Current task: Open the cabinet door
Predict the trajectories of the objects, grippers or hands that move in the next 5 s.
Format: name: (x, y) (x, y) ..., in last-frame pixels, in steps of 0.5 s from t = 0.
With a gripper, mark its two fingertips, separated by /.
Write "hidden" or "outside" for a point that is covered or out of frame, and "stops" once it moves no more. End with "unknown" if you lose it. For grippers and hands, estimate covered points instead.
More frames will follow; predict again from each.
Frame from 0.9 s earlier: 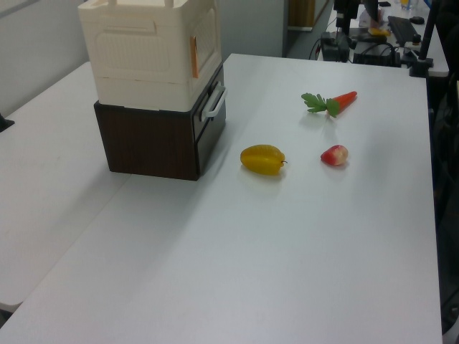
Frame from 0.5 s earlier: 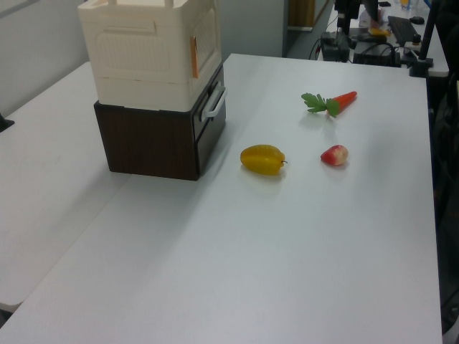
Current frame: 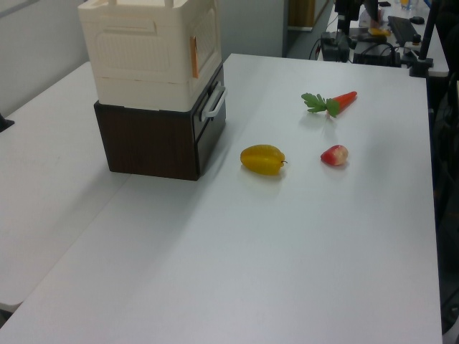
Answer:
cream cabinet door with orange handle: (205, 41) (205, 41) (205, 41) (205, 41) (205, 41) (205, 41) (205, 41) (205, 41) (202, 40) (204, 40) (217, 39)
gripper: (356, 21)/(344, 30) (356, 24)/(344, 32) (351, 32)/(340, 41) (305, 32)/(292, 39) (262, 33)/(251, 39) (226, 48)/(215, 56) (214, 50)/(204, 57) (200, 62)/(192, 68) (194, 64)/(192, 66) (197, 65)/(195, 67) (222, 63)/(220, 65)

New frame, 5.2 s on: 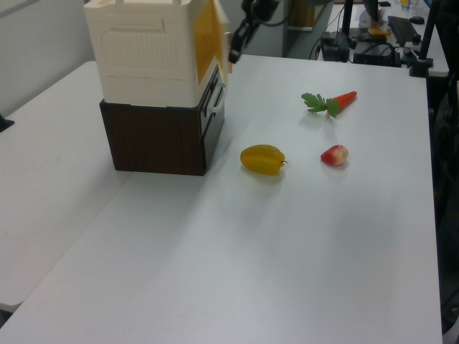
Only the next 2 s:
cream cabinet door with orange handle: (222, 38) (244, 31) (252, 26) (256, 23) (257, 21)
gripper: (240, 60)/(238, 62) (293, 50)/(283, 59) (327, 30)/(314, 42) (345, 18)/(332, 28) (346, 30)/(334, 41)

